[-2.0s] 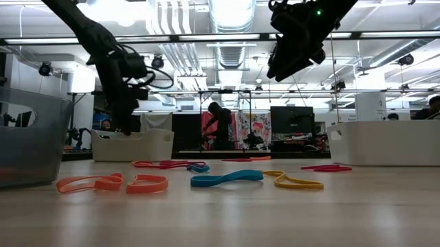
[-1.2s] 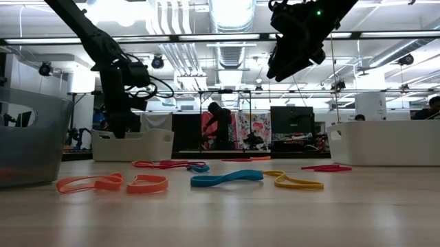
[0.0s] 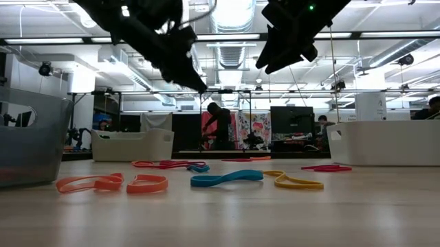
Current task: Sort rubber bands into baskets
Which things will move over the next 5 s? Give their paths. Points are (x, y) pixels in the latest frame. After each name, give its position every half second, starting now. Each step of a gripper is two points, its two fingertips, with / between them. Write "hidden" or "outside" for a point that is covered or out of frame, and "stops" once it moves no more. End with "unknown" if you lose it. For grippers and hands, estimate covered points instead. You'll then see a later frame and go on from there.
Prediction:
red rubber band: (169, 165) (169, 165) (169, 165) (169, 165) (169, 165) (169, 165) (169, 165) (169, 165) (171, 155) (187, 128) (196, 106)
robot's left gripper: (204, 91)/(206, 90) (208, 115)/(210, 114) (190, 117)/(188, 115) (160, 118)/(153, 116) (145, 103)/(136, 100) (157, 110)/(149, 109) (168, 146)/(160, 147) (172, 174)/(167, 175) (171, 162)/(171, 162) (192, 96)/(192, 96) (204, 75)/(204, 75)
robot's right gripper: (259, 67)/(267, 71) (259, 67)/(267, 71) (258, 64)/(265, 73) (291, 91)/(297, 100) (321, 106)/(322, 111) (328, 120)/(327, 123) (327, 119)/(326, 122) (326, 118)/(324, 121) (297, 111)/(297, 115) (234, 75)/(238, 81) (222, 79)/(228, 85)

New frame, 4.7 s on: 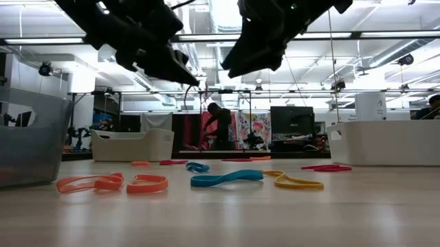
red rubber band: (194, 116) (197, 100) (201, 90) (201, 97) (213, 108) (263, 100) (307, 94) (336, 99) (372, 108) (391, 119) (390, 123)
robot's left gripper: (198, 84)/(198, 84) (207, 70)/(207, 70) (211, 50)/(211, 50) (213, 52)/(212, 52) (209, 67)/(205, 63) (204, 65)/(199, 61) (201, 73)/(197, 69) (202, 79)/(198, 75) stops
robot's right gripper: (227, 67)/(231, 74) (208, 86)/(217, 91) (191, 84)/(201, 88) (192, 81)/(192, 81) (202, 87)/(202, 87) (239, 83)/(239, 83) (287, 63)/(287, 63) (338, 73)/(338, 73) (358, 92)/(358, 92) (384, 108)/(384, 108) (382, 114)/(382, 114)

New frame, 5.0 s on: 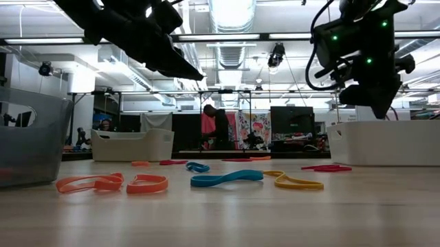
blue rubber band: (198, 167) (198, 167) (198, 167) (198, 167) (198, 167) (199, 163) (224, 120) (239, 88) (248, 73) (253, 67) (256, 69)
robot's left gripper: (202, 79)/(198, 76) (199, 84)/(195, 81) (191, 107)/(186, 104) (184, 152)/(179, 152) (193, 171)/(191, 172) (193, 168)/(193, 168) (222, 107)/(222, 107) (240, 77)/(240, 77) (247, 65)/(247, 65) (251, 57)/(251, 57) (248, 64)/(248, 64)
robot's right gripper: (382, 114)/(382, 114) (375, 118)/(381, 113) (353, 107)/(361, 102) (325, 82)/(332, 81) (321, 77)/(328, 78) (304, 80)/(311, 80) (259, 70)/(262, 78) (259, 75)/(263, 81) (252, 67)/(258, 76) (252, 69)/(256, 74) (256, 74)/(256, 74)

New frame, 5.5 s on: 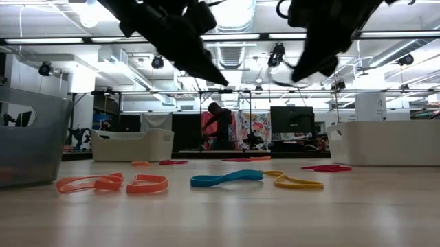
blue rubber band: (286, 74) (407, 81) hidden hidden hidden hidden hidden hidden hidden hidden hidden
yellow rubber band: (292, 180) (292, 180) (292, 180) (292, 180) (292, 180) (292, 180) (292, 180) (291, 179) (277, 168) (252, 145) (230, 125)
robot's left gripper: (227, 83)/(224, 80) (197, 95)/(190, 92) (188, 101)/(180, 98) (187, 103)/(179, 99) (216, 94)/(208, 88) (250, 123)/(242, 122) (258, 171)/(247, 173) (258, 191)/(255, 193) (253, 145)/(253, 145) (245, 113)/(245, 113) (229, 84)/(229, 84)
robot's right gripper: (293, 77)/(293, 77) outside outside outside (353, 53)/(355, 58) (321, 30)/(324, 34) (319, 28)/(323, 32) (319, 28)/(322, 32) (319, 30)/(323, 33) (313, 53)/(318, 55) (309, 60)/(315, 63)

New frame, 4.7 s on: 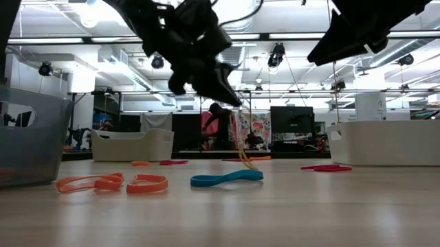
yellow rubber band: (244, 138) (221, 116) (192, 103) (157, 111) (137, 125) hidden hidden hidden hidden hidden hidden
robot's left gripper: (239, 106)/(239, 106) (222, 74)/(222, 74) (182, 69)/(182, 69) (155, 84)/(155, 84) (136, 117)/(136, 117) (132, 137)/(132, 137) (133, 147)/(133, 147) (130, 144)/(132, 143) (146, 107)/(148, 105) (142, 99)/(137, 96) (143, 140)/(137, 141)
robot's right gripper: (310, 59)/(316, 61) (309, 62)/(315, 64) (284, 67)/(288, 68) (257, 74)/(257, 74) (261, 85)/(261, 85) (261, 89)/(261, 89) (262, 92)/(262, 92) (265, 96)/(265, 96) stops

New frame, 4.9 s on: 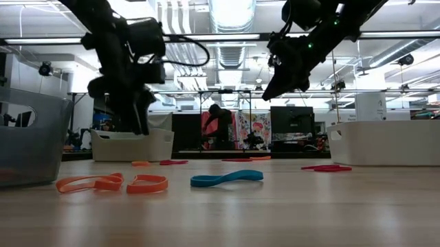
orange rubber band: (141, 163) (141, 163) (143, 161) (144, 145) (118, 89) (24, 99) hidden hidden hidden hidden hidden
robot's left gripper: (145, 134)/(138, 134) (137, 162)/(131, 163) (136, 171)/(134, 171) (146, 145)/(146, 145) (125, 69)/(125, 68) outside outside (107, 60)/(107, 60) (117, 75)/(117, 75) (121, 50)/(121, 50) (123, 42)/(123, 42)
robot's right gripper: (265, 97)/(265, 97) (265, 97)/(265, 97) (265, 97)/(265, 97) (266, 98)/(266, 98) (266, 98)/(266, 98) (266, 98)/(266, 98) (265, 95)/(265, 95) (241, 88)/(241, 88) (214, 109)/(214, 109) (186, 125)/(186, 125) (178, 148)/(180, 148)

